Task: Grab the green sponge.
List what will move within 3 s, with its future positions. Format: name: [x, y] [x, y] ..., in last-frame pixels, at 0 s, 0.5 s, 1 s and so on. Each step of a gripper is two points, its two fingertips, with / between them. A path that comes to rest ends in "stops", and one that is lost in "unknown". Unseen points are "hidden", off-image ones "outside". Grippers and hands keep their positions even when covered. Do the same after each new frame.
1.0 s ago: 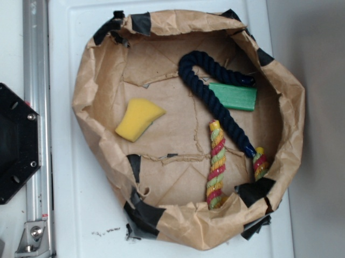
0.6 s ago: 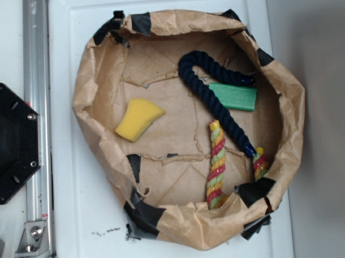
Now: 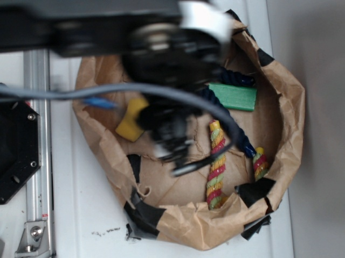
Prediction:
yellow and green sponge: [139, 118] [135, 120] [116, 127] [113, 124] [112, 123] [132, 121] hidden
black robot gripper: [150, 103]/[162, 141] [187, 100]/[205, 133] [138, 116]/[152, 151] [117, 111]/[130, 148] [114, 112]/[123, 136] [146, 115]/[155, 141] [181, 128]/[188, 156]

